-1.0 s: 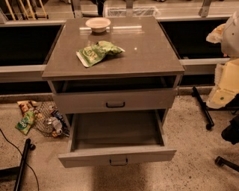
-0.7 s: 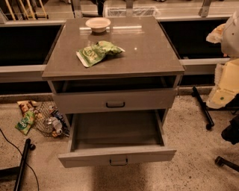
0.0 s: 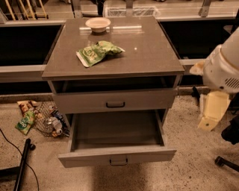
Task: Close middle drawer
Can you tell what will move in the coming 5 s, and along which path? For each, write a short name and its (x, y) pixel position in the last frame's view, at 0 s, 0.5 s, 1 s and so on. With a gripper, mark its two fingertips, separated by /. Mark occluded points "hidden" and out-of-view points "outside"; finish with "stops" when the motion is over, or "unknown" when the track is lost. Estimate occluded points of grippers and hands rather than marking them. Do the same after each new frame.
robot gripper: (190, 71)/(202, 128) (179, 92)/(190, 145) (171, 100)/(182, 152) (156, 119)/(167, 166) (149, 135)/(158, 171) (146, 151)/(152, 172) (144, 167)/(146, 172) (144, 168)/(146, 171) (145, 168)/(147, 171) (145, 164)/(146, 167) (144, 160)/(146, 164)

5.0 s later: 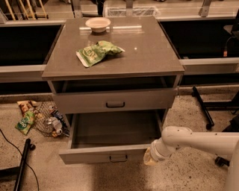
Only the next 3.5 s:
grey drawer with black handle: (117, 135) (117, 135) (117, 134) (117, 126) (117, 125) (117, 125) (117, 124) (116, 119)
robot gripper: (144, 160)/(146, 164) (144, 159)/(147, 166) (144, 154)/(148, 171) (145, 142)/(151, 176) (144, 141)/(149, 170) (144, 142)/(147, 158) (144, 142)/(145, 146) (145, 131)/(146, 151)

